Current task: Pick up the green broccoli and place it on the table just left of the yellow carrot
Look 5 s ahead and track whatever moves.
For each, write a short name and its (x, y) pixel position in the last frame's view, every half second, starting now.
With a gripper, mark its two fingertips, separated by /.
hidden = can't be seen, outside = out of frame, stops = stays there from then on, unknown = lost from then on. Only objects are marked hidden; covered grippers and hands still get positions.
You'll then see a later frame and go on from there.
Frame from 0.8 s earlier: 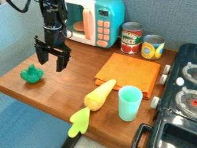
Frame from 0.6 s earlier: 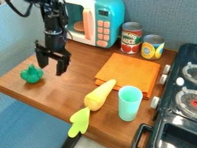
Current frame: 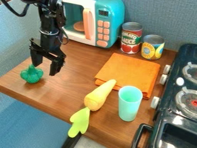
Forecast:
green toy broccoli: (32, 74) (32, 74) (32, 74) (32, 74) (33, 75) (36, 71) (50, 77) (58, 82) (65, 87) (72, 92) (72, 92)
black robot gripper: (38, 65)/(53, 75) (31, 62)/(47, 71) (26, 62)/(42, 71) (25, 66)/(40, 75) (29, 69)/(37, 73) (32, 64)/(39, 68) (45, 70)/(52, 74) (53, 75)/(60, 79) (61, 80)/(68, 84) (67, 84)/(75, 89) (70, 78)/(82, 87)

